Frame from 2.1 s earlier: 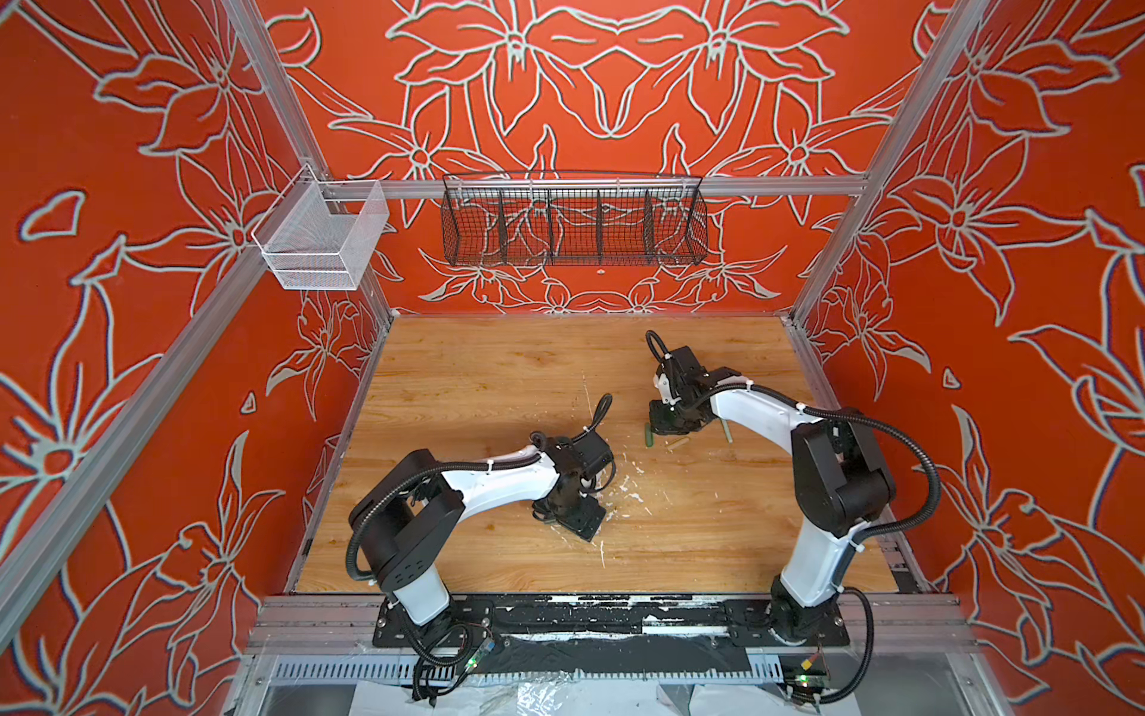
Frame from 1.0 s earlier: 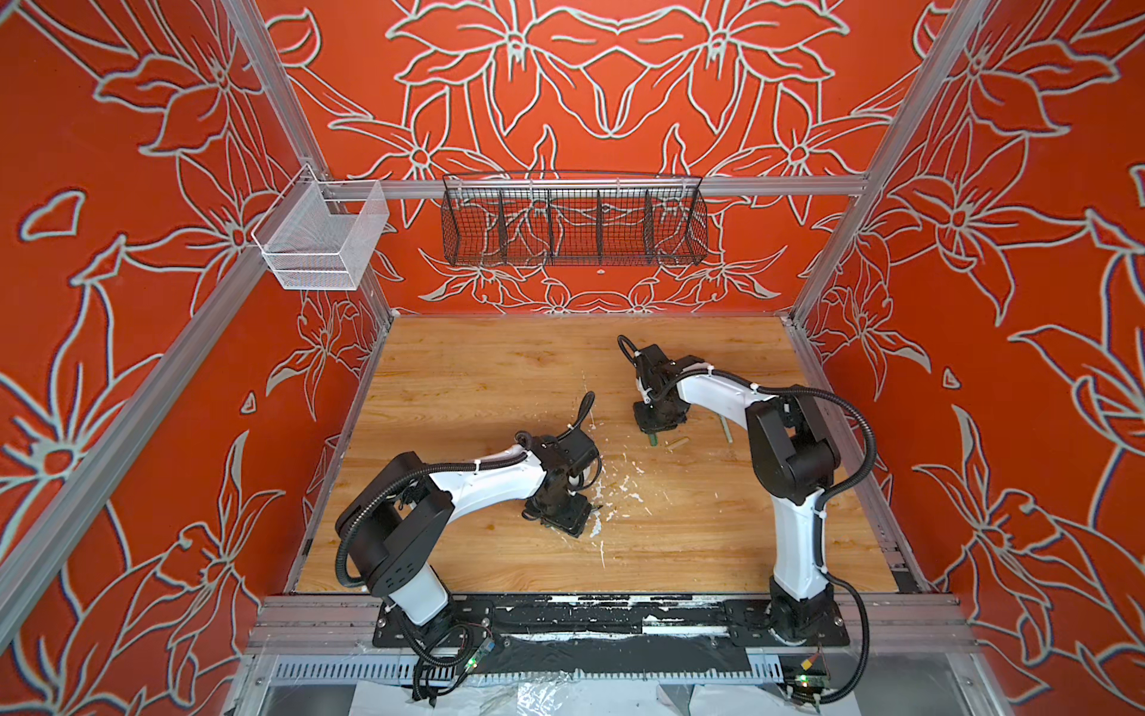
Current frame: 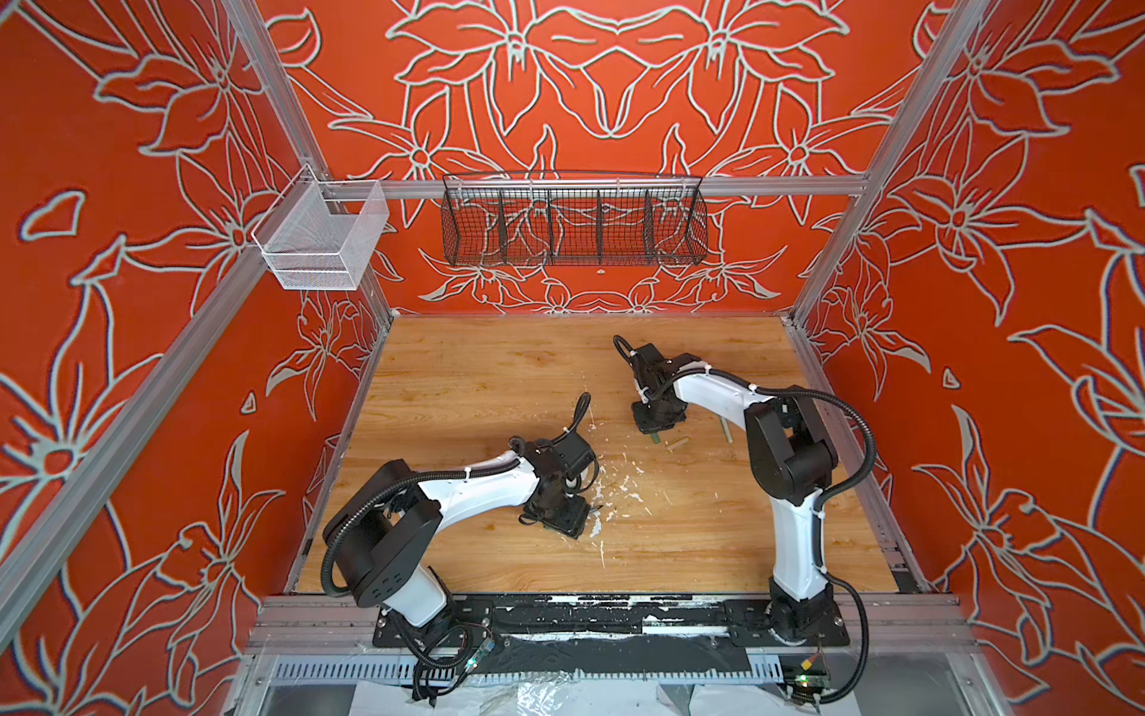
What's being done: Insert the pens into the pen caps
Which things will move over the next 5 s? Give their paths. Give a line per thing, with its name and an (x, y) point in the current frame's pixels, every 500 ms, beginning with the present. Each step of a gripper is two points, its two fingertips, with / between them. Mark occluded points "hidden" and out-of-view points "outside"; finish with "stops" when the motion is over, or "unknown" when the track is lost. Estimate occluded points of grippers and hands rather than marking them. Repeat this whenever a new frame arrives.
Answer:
dark green pen cap: (655, 437) (653, 433) (651, 433) (651, 430) (652, 428) (654, 423) (657, 415) (666, 401) stops
dark green pen: (556, 526) (556, 527) (557, 529) (560, 532) (561, 532) (577, 517) (618, 473) (642, 449) stops
robot's left gripper: (553, 520)/(581, 532) (552, 522)/(579, 536) (563, 528)/(576, 534) (564, 530)/(577, 536) (566, 531)/(572, 534) (573, 520)/(575, 521) (611, 484)/(612, 485) (636, 465)/(637, 466) stops
robot's right gripper: (649, 429)/(654, 428) (647, 426)/(652, 425) (646, 427)/(651, 426) (645, 422)/(650, 421) (646, 420)/(651, 420) (648, 415)/(653, 415) (653, 405)/(658, 406) (664, 387)/(668, 388) stops

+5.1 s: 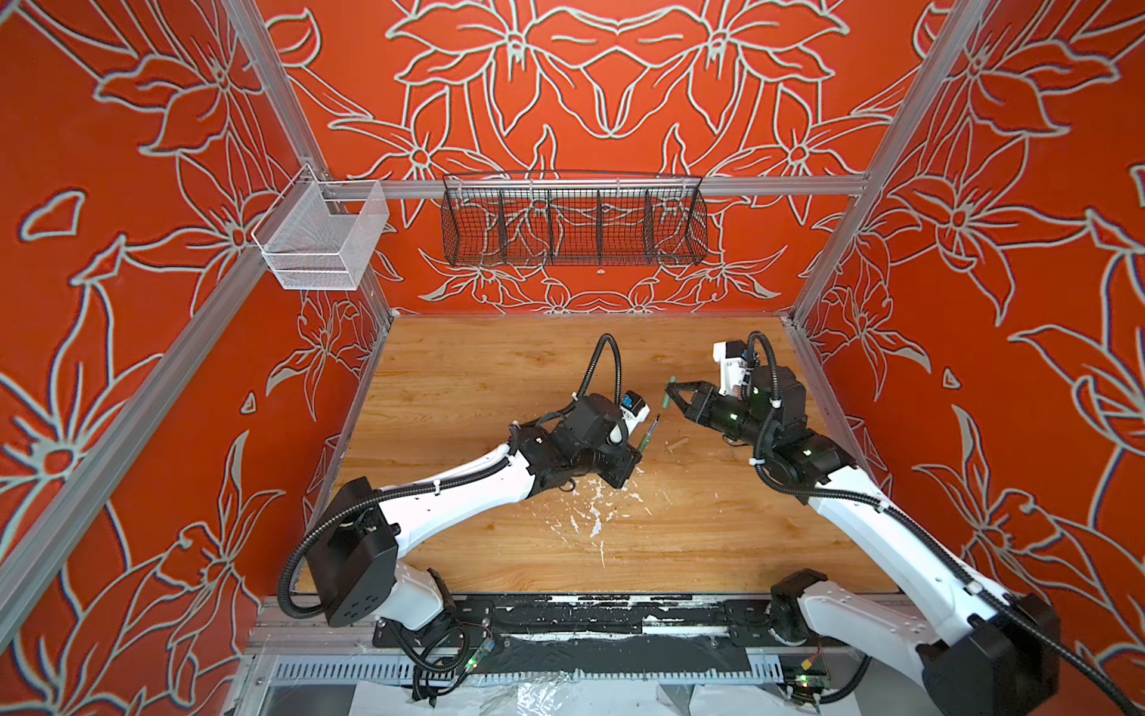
dark green pen: (646, 442) (646, 442) (646, 442) (646, 440) (646, 438) (645, 434) (644, 428) (644, 424) stops
robot's left gripper: (637, 457)/(639, 458) (637, 457)/(639, 458) (637, 457)/(639, 458) (636, 456)/(637, 457) (636, 454)/(637, 456) (634, 452)/(636, 453) (633, 445)/(635, 446) (633, 441)/(635, 442) (639, 430)/(641, 431) stops
robot's right gripper: (668, 387)/(671, 388) (666, 390)/(669, 391) (665, 391)/(668, 393) (663, 394)/(666, 396) (660, 399)/(662, 400) (659, 400)/(662, 401) (658, 402)/(661, 403) (651, 405)/(655, 407) (648, 401)/(659, 404) (647, 395)/(657, 398) (641, 393)/(649, 396)

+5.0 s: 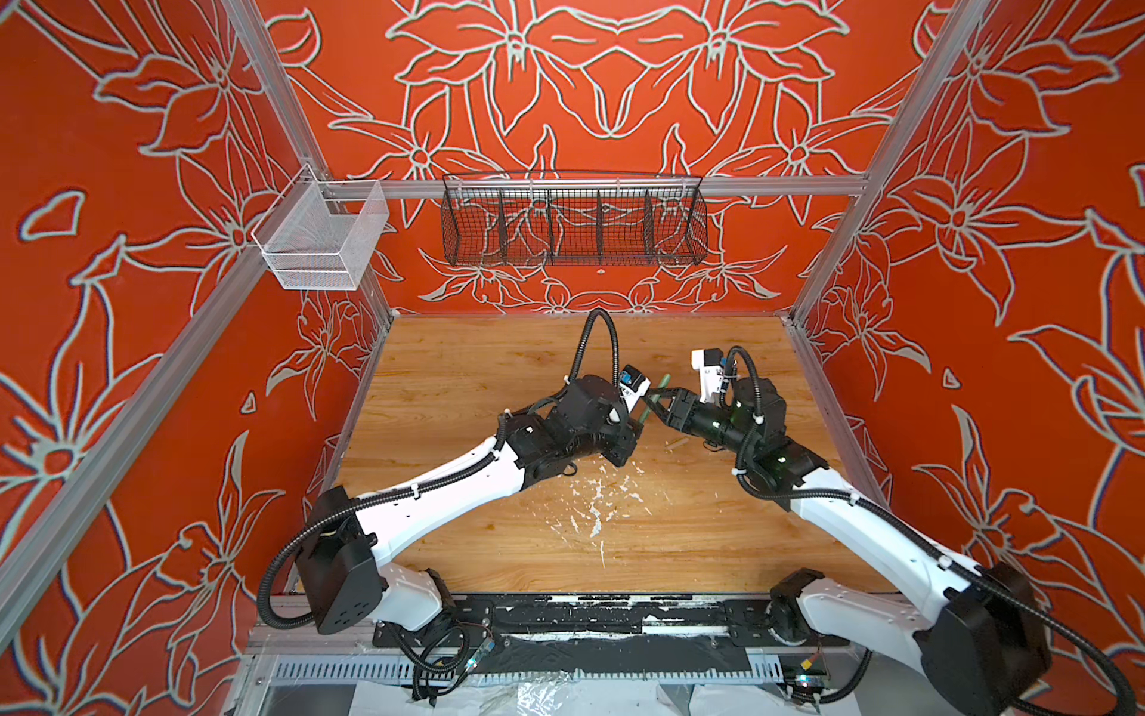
robot's left gripper: (638, 426)/(640, 427) (639, 427)/(641, 428) (628, 425)/(653, 444) (626, 425)/(648, 443) (636, 438)/(651, 450) (637, 438)/(647, 446) stops

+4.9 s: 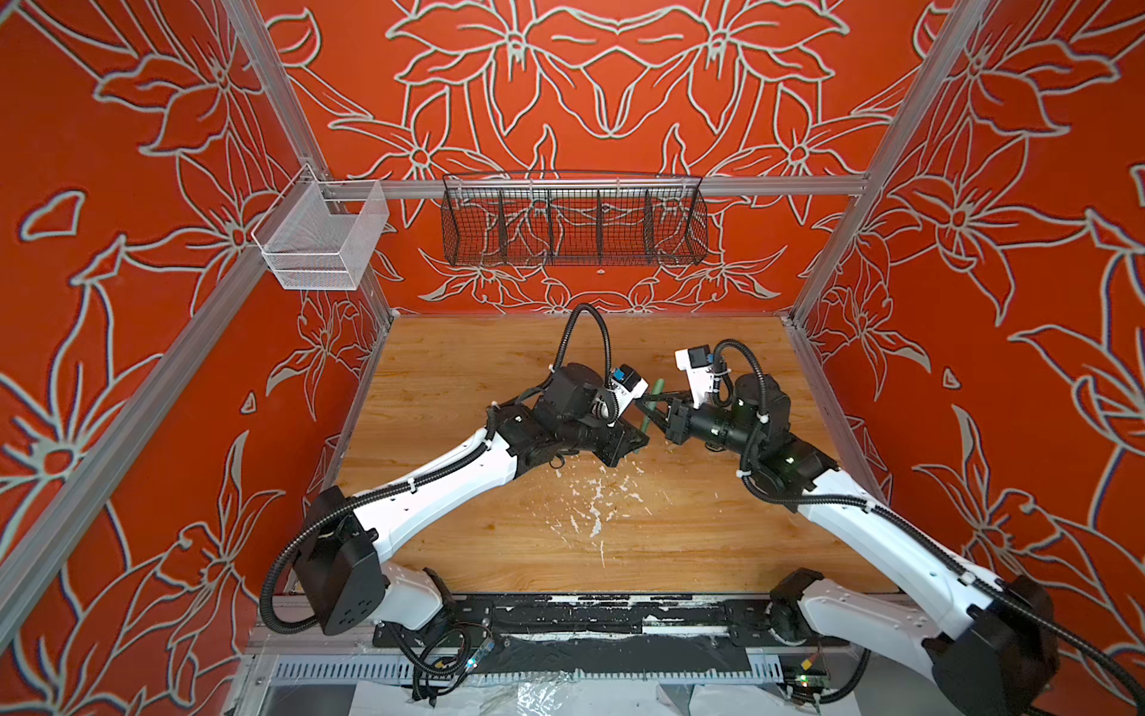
dark green pen cap: (657, 392) (654, 391) (653, 390) (652, 392) (649, 394) (648, 396) (652, 387) (656, 374) (654, 372) (653, 372) (644, 372)
dark green pen: (646, 421) (645, 419) (644, 419) (644, 419) (642, 420) (641, 421) (644, 411) (647, 395) (645, 391) stops
robot's left gripper: (644, 439)/(646, 441) (641, 438)/(643, 440) (641, 439)/(643, 441) (641, 439)/(643, 440) (637, 441)/(640, 442) (638, 439)/(641, 441) (640, 427)/(642, 428) (645, 406)/(647, 408) (641, 401)/(643, 402) (637, 401)/(639, 403) (631, 402)/(633, 403)
robot's right gripper: (635, 400)/(638, 399) (662, 398)/(677, 393) (653, 395)/(665, 392) (648, 391)/(657, 389) (647, 389)/(654, 387) (645, 388)/(650, 387) (646, 383)/(650, 382) (655, 367)/(658, 366) (653, 365)/(657, 364) (650, 366)/(653, 366) (641, 367)/(645, 367)

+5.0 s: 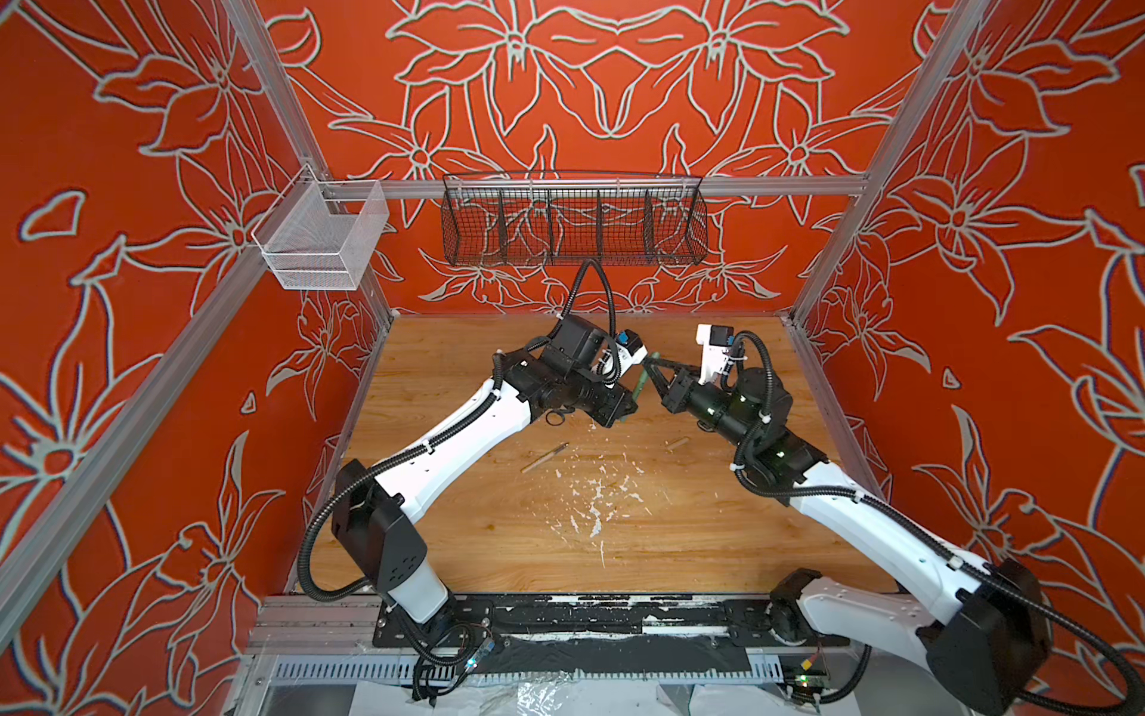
dark green pen cap: (644, 372) (639, 372) (634, 375) (630, 379) (628, 383) (637, 412) (644, 428) (648, 429) (652, 428) stops
dark green pen: (637, 390) (632, 392) (627, 395) (622, 400) (619, 407) (631, 437) (639, 453) (642, 454) stops
robot's left gripper: (631, 402)/(633, 403) (631, 400)/(633, 402) (624, 403)/(626, 405) (620, 406)/(622, 407) (620, 407)/(623, 408) (630, 406)/(632, 407) (612, 352)/(635, 371) (626, 438)/(646, 453) (646, 450)/(659, 460) (647, 456)/(654, 462) (650, 460)/(653, 462)
robot's right gripper: (641, 367)/(645, 367) (636, 366)/(640, 365) (629, 372)/(632, 371) (626, 375)/(629, 374) (624, 380)/(627, 379) (635, 376)/(639, 376) (647, 423)/(651, 424) (647, 412)/(650, 412) stops

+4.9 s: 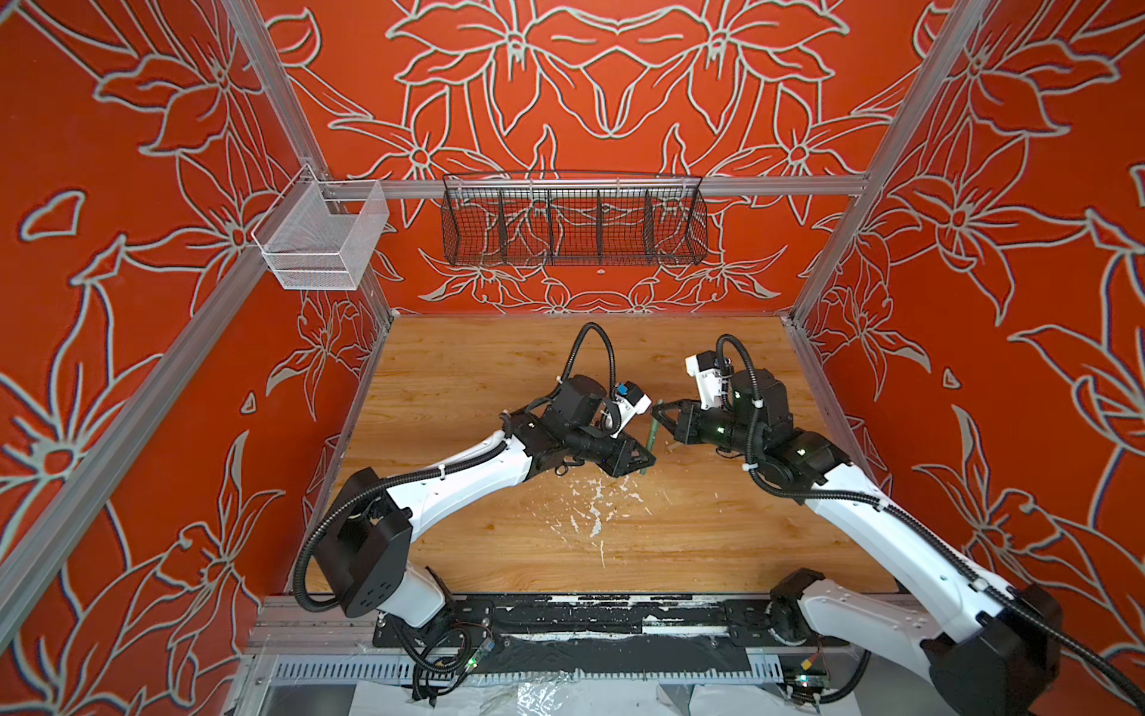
dark green pen cap: (655, 426) (662, 422) (682, 413) (692, 420) (691, 404) (689, 389) (720, 389) (746, 400) stops
dark green pen: (648, 451) (653, 447) (676, 439) (685, 446) (689, 429) (693, 411) (725, 408) (750, 417) stops
robot's left gripper: (648, 458)/(654, 463) (654, 453)/(655, 453) (676, 442)/(677, 442) (686, 452)/(687, 453) (647, 426)/(682, 447) (544, 430)/(588, 450) (499, 444)/(546, 456) (506, 445)/(550, 453) (509, 443)/(554, 450) (508, 428)/(554, 436) (508, 423)/(554, 434)
robot's right gripper: (653, 410)/(656, 410) (658, 408)/(662, 408) (676, 399)/(680, 399) (688, 409)/(692, 409) (681, 414)/(686, 414) (690, 375)/(695, 375) (700, 377)/(705, 377) (754, 392)/(760, 392) (745, 394)/(752, 393) (734, 386)/(750, 386) (693, 409)/(711, 409)

